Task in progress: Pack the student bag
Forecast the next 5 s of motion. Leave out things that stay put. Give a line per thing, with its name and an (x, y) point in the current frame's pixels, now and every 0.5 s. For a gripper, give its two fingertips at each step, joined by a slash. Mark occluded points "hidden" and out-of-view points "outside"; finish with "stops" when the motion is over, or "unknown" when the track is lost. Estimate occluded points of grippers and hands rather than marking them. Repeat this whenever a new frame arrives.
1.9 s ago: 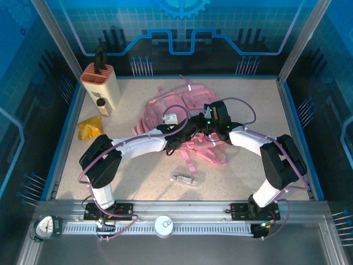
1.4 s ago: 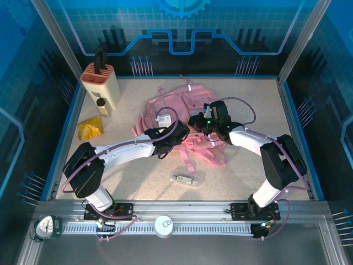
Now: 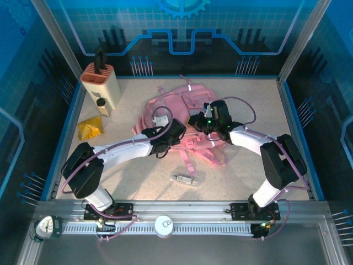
pink backpack: (181, 119) (180, 119) (180, 119) (180, 119) (181, 119) (185, 117) (189, 115) (189, 115) (190, 116) (191, 117) (186, 119)
robot's left gripper: (168, 136)/(170, 136) (169, 135)/(180, 131) (167, 135)/(180, 129) (170, 132)/(173, 131) (170, 132)/(170, 132) (175, 131)/(175, 131) (194, 134)/(194, 134) (194, 134)/(194, 134) (187, 134)/(188, 134) (173, 128)/(173, 129) (189, 136)/(189, 136)
robot's right gripper: (188, 122)/(188, 122) (187, 122)/(187, 122) (186, 121)/(186, 122) (186, 121)/(186, 121) (188, 120)/(188, 121) (199, 115)/(199, 115) (208, 109)/(214, 114) (199, 123)/(202, 128) (199, 126)/(199, 126) (207, 118)/(207, 118) (213, 114)/(219, 119)

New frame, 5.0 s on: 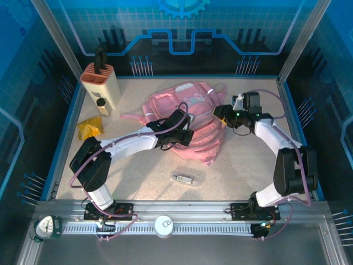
small white item in clear packaging: (186, 179) (186, 179) (186, 179) (186, 179) (186, 179) (186, 179) (186, 179) (186, 179) (186, 179) (188, 178) (192, 165)
robot's left gripper: (189, 136)/(189, 136) (189, 136)/(189, 136) (182, 135)/(182, 135) (162, 126)/(162, 126) (158, 126)/(159, 126) (154, 134)/(172, 130) (154, 136)/(171, 125) (151, 134)/(167, 122) stops
robot's right gripper: (213, 113)/(219, 118) (196, 123)/(200, 127) (199, 123)/(199, 124) (202, 120)/(203, 120) (202, 119)/(204, 121) (193, 138)/(205, 138) (189, 179)/(203, 170) (186, 186)/(199, 174) (186, 189)/(195, 179) (188, 186)/(194, 180) (191, 173)/(197, 169)

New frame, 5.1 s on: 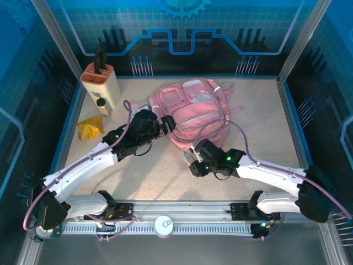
small white item in clear packaging: (192, 161) (215, 140) (217, 139) (219, 137) (218, 131) (212, 126) (209, 127) (207, 127) hidden hidden hidden
robot's left gripper: (153, 130)/(171, 122) (168, 122)/(184, 129) (180, 121)/(191, 133) (186, 117)/(192, 124) (191, 117)/(191, 117) (199, 124)/(200, 124) (199, 125)/(200, 125) (197, 124)/(198, 124) (194, 129)/(202, 128) (174, 136)/(183, 130) (179, 134)/(185, 128)
robot's right gripper: (193, 168)/(199, 164) (214, 148)/(221, 148) (219, 143)/(226, 144) (219, 143)/(226, 144) (216, 138)/(222, 139) (208, 128)/(218, 130) (209, 128)/(215, 130) (200, 127)/(203, 129) (210, 125)/(213, 127) (208, 140)/(216, 142) (207, 143)/(215, 145)

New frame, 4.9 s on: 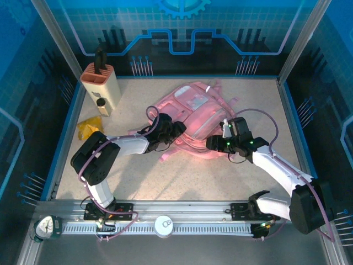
robot's left gripper: (178, 134)/(184, 128) (176, 131)/(183, 125) (183, 130)/(187, 126) (187, 130)/(187, 129) stops
robot's right gripper: (207, 143)/(215, 145) (207, 143)/(216, 144) (207, 144)/(216, 145) (197, 146)/(207, 148) (193, 140)/(203, 144) (199, 140)/(207, 143) (196, 139)/(208, 143) (199, 140)/(208, 143) (207, 142)/(212, 143) (198, 141)/(211, 144) (205, 143)/(212, 144)

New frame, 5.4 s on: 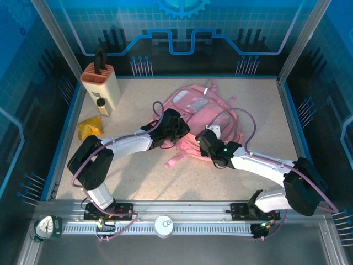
robot's left gripper: (187, 129)/(187, 129) (185, 128)/(185, 128) (179, 124)/(179, 124) (167, 119)/(173, 115) (171, 142)/(178, 136) (178, 135)/(179, 134) (167, 126)/(167, 126) (159, 115)/(166, 110) (170, 136)/(176, 129) (176, 135)/(176, 134) (171, 130)/(172, 130)
robot's right gripper: (206, 144)/(211, 144) (207, 144)/(207, 144) (208, 142)/(208, 142) (189, 149)/(189, 149) (189, 149)/(189, 149) (190, 149)/(190, 149) (205, 146)/(205, 146) (184, 149)/(184, 149) (183, 150)/(183, 150) (185, 149)/(185, 149) (196, 142)/(197, 142)

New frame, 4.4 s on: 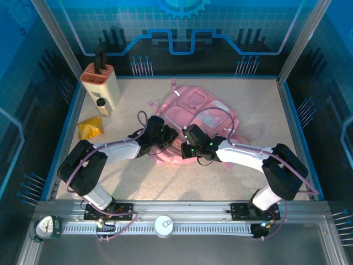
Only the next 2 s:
robot's left gripper: (177, 136)/(177, 135) (171, 131)/(171, 131) (166, 131)/(172, 127) (105, 135)/(123, 126) (111, 131)/(130, 129)
robot's right gripper: (184, 149)/(184, 149) (194, 145)/(194, 145) (197, 138)/(205, 137) (232, 125)/(252, 129) (233, 126)/(251, 126)

